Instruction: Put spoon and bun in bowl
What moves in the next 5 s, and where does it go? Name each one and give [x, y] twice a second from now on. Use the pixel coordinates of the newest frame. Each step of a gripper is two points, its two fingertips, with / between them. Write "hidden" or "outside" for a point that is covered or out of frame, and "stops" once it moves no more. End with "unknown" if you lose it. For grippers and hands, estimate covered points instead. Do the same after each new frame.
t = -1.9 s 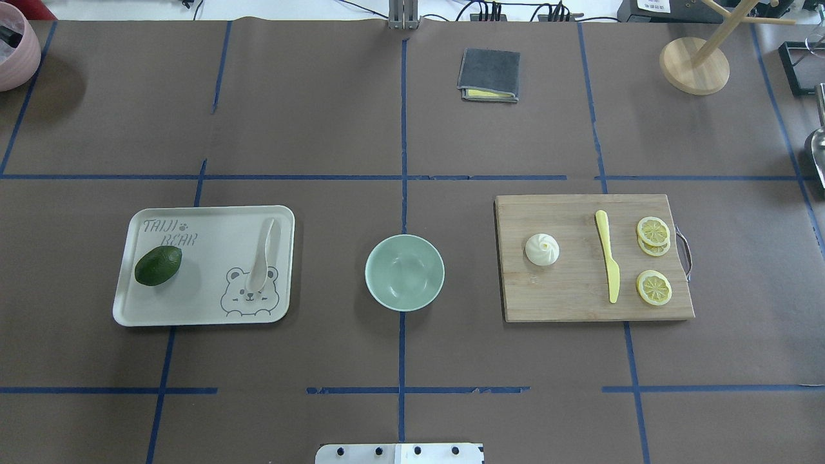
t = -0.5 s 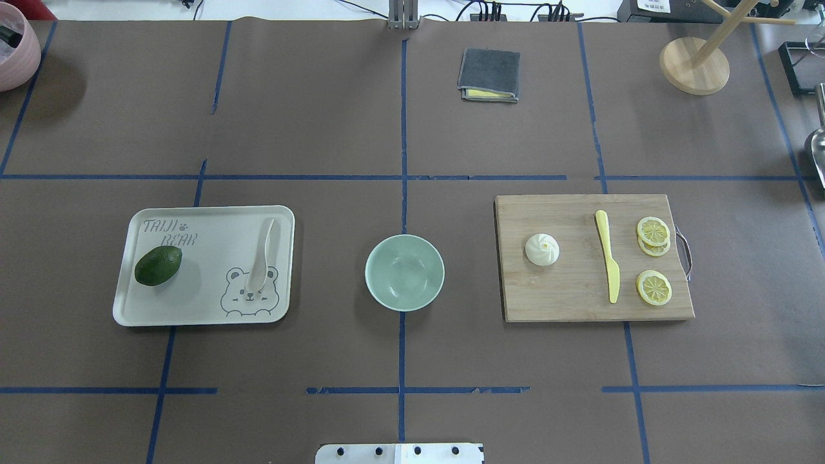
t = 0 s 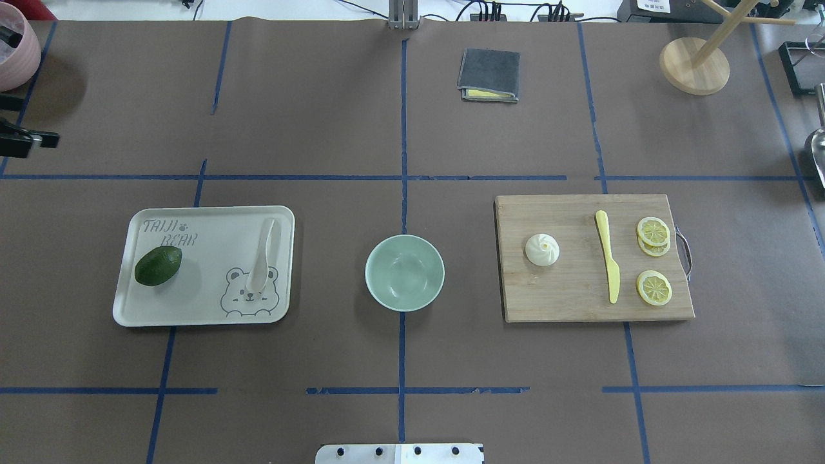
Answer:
white ceramic spoon: [262, 258] [262, 258] [262, 258] [262, 258] [262, 258] [262, 258] [270, 255] [299, 245] [361, 250] [399, 259] [405, 260]
robot's left gripper: [28, 107]/[60, 141] [144, 188]/[181, 207] [203, 230]/[246, 237] [242, 247]/[282, 250] [246, 248]/[279, 250] [246, 248]/[276, 251] [262, 249]/[265, 249] [284, 240]/[288, 240] [353, 244]/[357, 242] [395, 251]/[399, 249] [368, 259]/[399, 250]

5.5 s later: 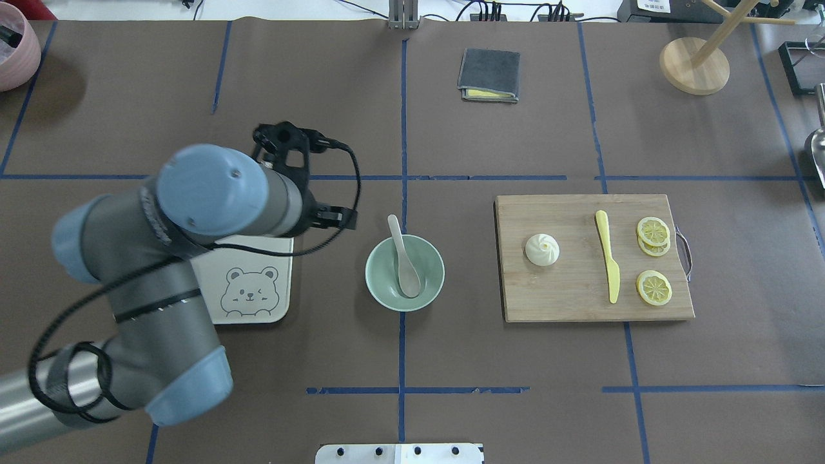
robot's left gripper: [289, 213]/[343, 221] [145, 125]/[195, 154] outside outside outside stops
robot's right gripper: outside outside [728, 167]/[763, 150] [645, 151]/[687, 137] [587, 186]/[634, 170] [536, 238]/[580, 222] [528, 261]/[567, 246] [536, 262]/[560, 253] [520, 251]/[526, 249] [439, 255]/[445, 254] [406, 279]/[431, 274]

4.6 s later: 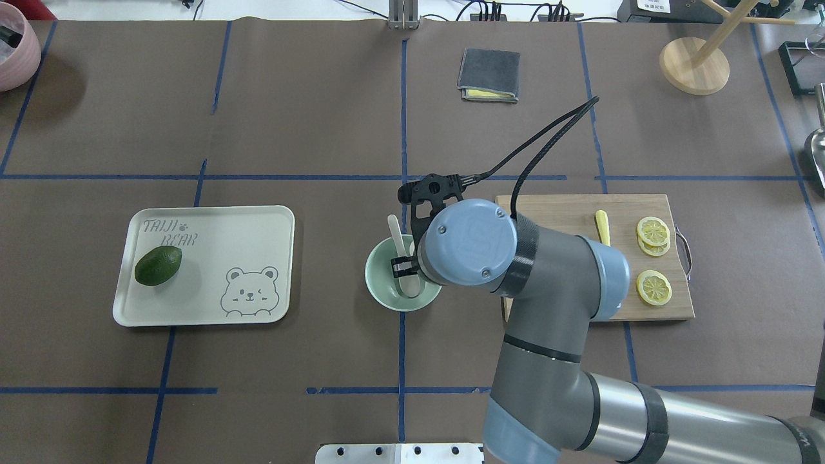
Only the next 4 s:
robot's right gripper: [426, 265]/[431, 263] [402, 280]/[435, 274] [420, 238]/[474, 225] [596, 154]/[645, 130] [811, 123]/outside outside outside stops

